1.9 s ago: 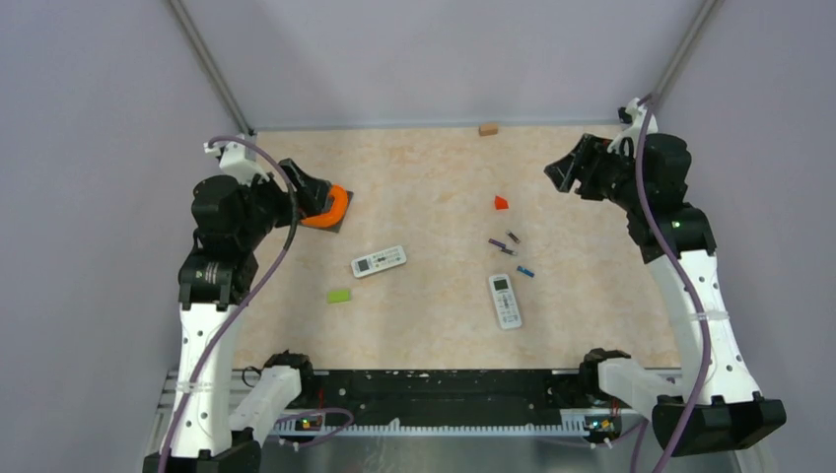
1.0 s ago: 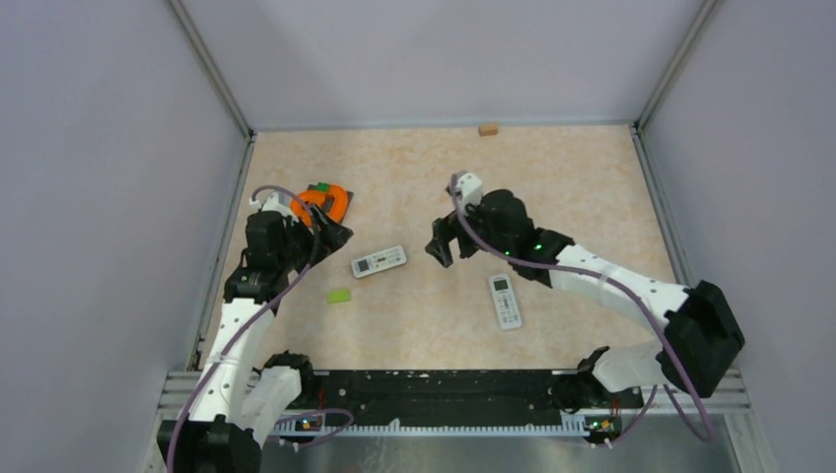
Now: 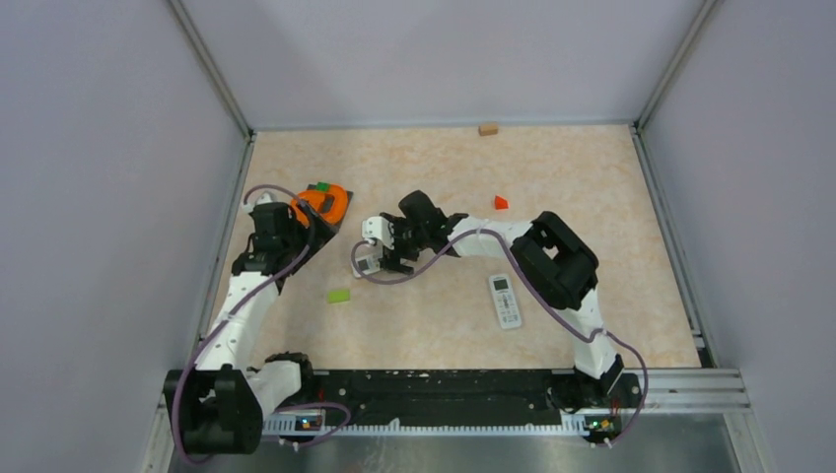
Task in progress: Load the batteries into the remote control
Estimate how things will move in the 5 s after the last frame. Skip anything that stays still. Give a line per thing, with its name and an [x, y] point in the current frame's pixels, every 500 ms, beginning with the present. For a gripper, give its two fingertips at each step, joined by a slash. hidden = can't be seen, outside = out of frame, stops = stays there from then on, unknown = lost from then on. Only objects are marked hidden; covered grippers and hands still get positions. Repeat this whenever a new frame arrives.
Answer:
white remote control with grey back: [379, 261] [380, 262] [384, 259] [386, 234] [380, 232] [373, 233] [381, 234] [389, 235] stops
robot's left gripper: [308, 254]/[334, 229] [303, 251]/[328, 226] [328, 263]/[351, 241] [353, 247]/[370, 233] [361, 235]/[373, 223] [365, 228]/[370, 217] [363, 227]/[365, 220] [356, 234]/[362, 223] [355, 229]/[371, 207] [372, 223]/[384, 210] [390, 258]/[399, 248]
robot's right gripper: [389, 271]/[388, 240] [386, 268]/[384, 253] [396, 271]/[400, 260] [390, 231]/[390, 235] [385, 237]/[383, 242] [374, 239]/[375, 244] [375, 232]/[384, 234] [395, 226]/[413, 219] [419, 244]/[433, 244] [412, 251]/[424, 252] [408, 250]/[430, 250]

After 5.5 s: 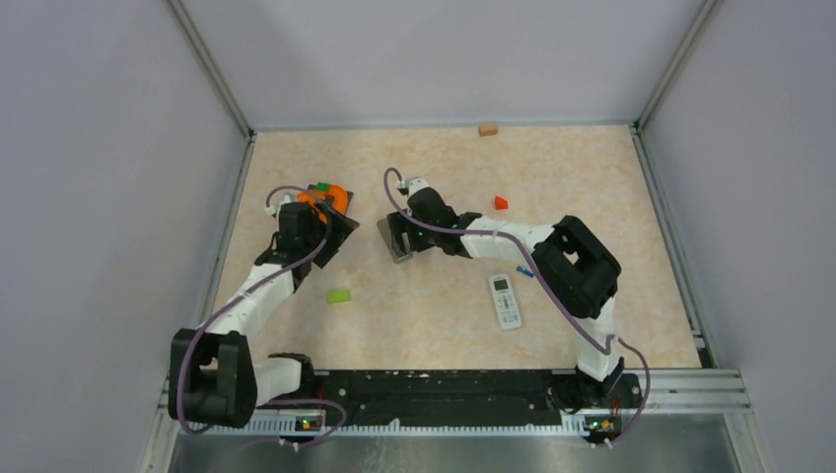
white remote control with grey back: [395, 239] [393, 240] [399, 251] [384, 246] [385, 248] [393, 246] [405, 250] [411, 259] stops
grey battery cover: [400, 248] hidden hidden [393, 252] [394, 254] [404, 252] [416, 256] [423, 265] stops
robot's left gripper: [337, 247]/[356, 223] [317, 256]/[336, 228] [331, 254]/[353, 229] [363, 253]/[380, 234] [377, 247]/[380, 242] [374, 244]/[378, 241] [400, 241]/[404, 238] [402, 256]/[407, 252] stops
robot's right gripper: [394, 247]/[419, 237] [391, 250]/[410, 241] [397, 255]/[411, 244] [396, 261]/[407, 248] [393, 264]/[401, 250] [400, 258]/[419, 241] [439, 230]/[447, 233] [431, 246]/[441, 252] [425, 259]/[433, 263] stops

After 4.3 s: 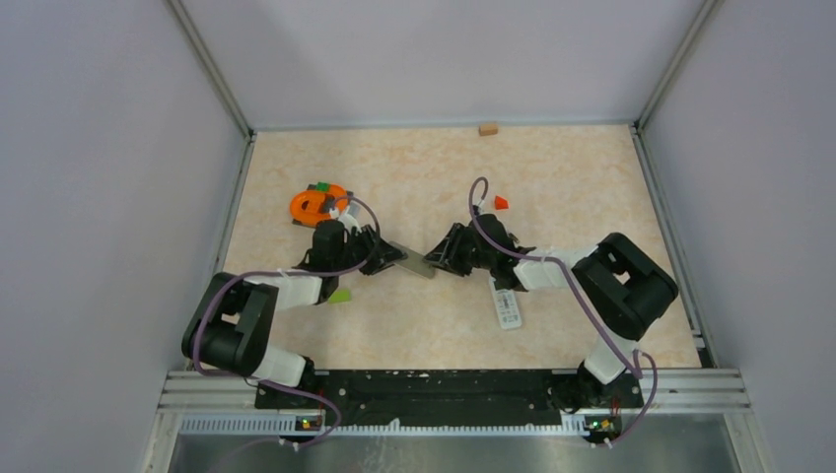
robot's right gripper: [425, 259]/[432, 263] [422, 259]/[429, 264] [422, 258]/[428, 263] [420, 254]/[425, 258] [416, 247]/[420, 250] [425, 245]/[432, 251] [428, 257]/[437, 263] [426, 254]/[433, 259] stops

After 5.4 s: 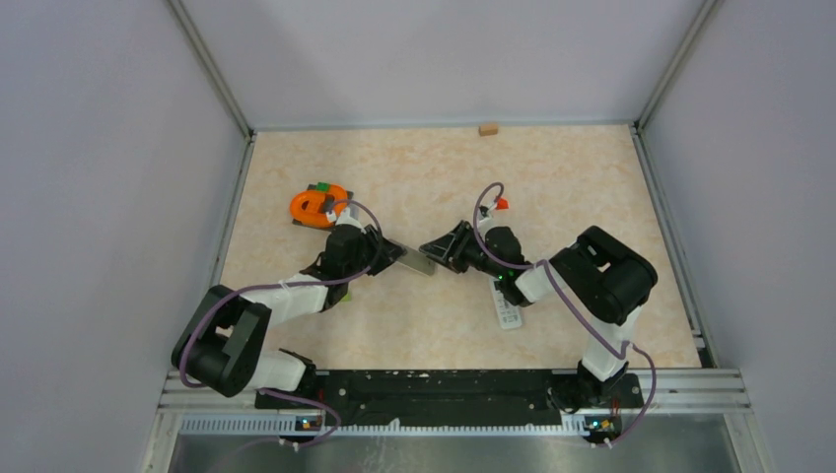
grey battery cover: [422, 264] [422, 264] [421, 263] [419, 261] [419, 261] [418, 260] [417, 259] [423, 247] [461, 252] [461, 252] hidden
robot's left gripper: [398, 256]/[404, 252] [397, 256]/[404, 252] [397, 256]/[403, 251] [395, 255]/[401, 250] [394, 254]/[400, 250] [394, 253]/[400, 248] [392, 250]/[398, 245] [389, 253]/[395, 248] [385, 257]/[393, 253] [391, 260]/[399, 259] [414, 256]/[420, 259]
robot's right gripper: [421, 247]/[427, 253] [425, 254]/[432, 260] [424, 254]/[430, 260] [422, 250]/[427, 256] [422, 249]/[426, 255] [422, 248]/[425, 253] [423, 246]/[425, 252] [424, 232]/[427, 237] [441, 233]/[450, 239] [445, 236]/[470, 236] [441, 264]/[455, 246]

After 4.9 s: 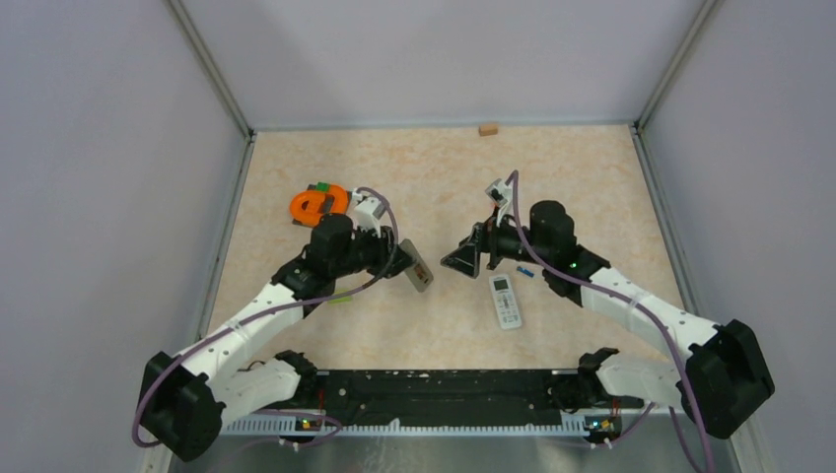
white remote control with grey back: [414, 265] [427, 271] [432, 284] [432, 275] [431, 265] [427, 257] [398, 245] [386, 242] [388, 245] [391, 247] [408, 249]
robot's left gripper: [408, 257]/[415, 260] [425, 260]/[429, 265] [429, 272]/[431, 278] [432, 264]/[433, 269] [428, 241]/[438, 256] [430, 236]/[433, 240] [396, 225]/[403, 225] [378, 226]/[386, 225] [383, 229]/[390, 228] [388, 232]/[395, 231] [411, 234]/[417, 236]
robot's right gripper: [442, 259]/[459, 243] [434, 282]/[438, 261] [431, 286]/[435, 267] [432, 295]/[431, 289] [428, 282]/[427, 277] [423, 272]/[423, 268] [446, 245]/[460, 237] [498, 239]/[518, 237] [509, 236]/[520, 234] [509, 233]/[512, 232] [514, 227]/[516, 227]

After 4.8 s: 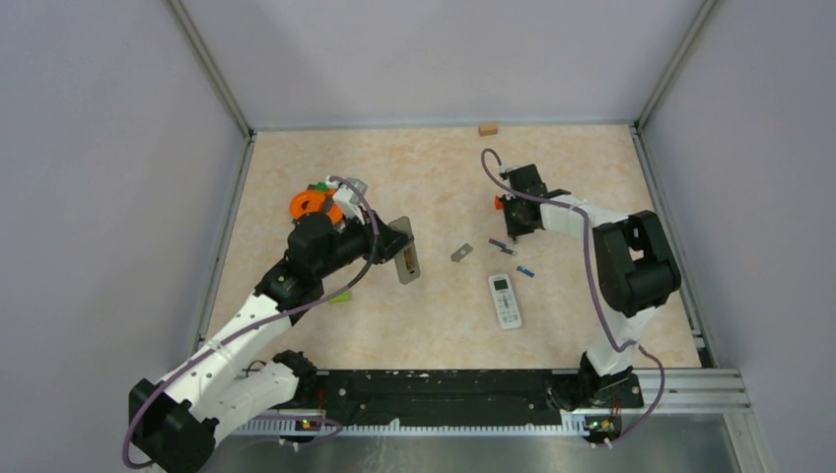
white remote control with grey back: [405, 250] [415, 248] [425, 246] [431, 241] stops
small black battery: [512, 236] [496, 223] [477, 214] [464, 217] [456, 222] [448, 225] [442, 226] [439, 235] [440, 241] stops
robot's left gripper: [406, 233]/[412, 235] [416, 229]/[421, 231] [425, 231]/[430, 231] [429, 225]/[434, 224] stops
robot's right gripper: [512, 232]/[514, 232] [508, 199]/[510, 199] [477, 204]/[479, 203] [465, 209]/[466, 209] [453, 215]/[454, 214] [447, 218]/[448, 218] [442, 219]/[443, 218] [438, 225]/[439, 224] [439, 232]/[441, 230] [439, 235]/[442, 232] [433, 235]/[450, 226]

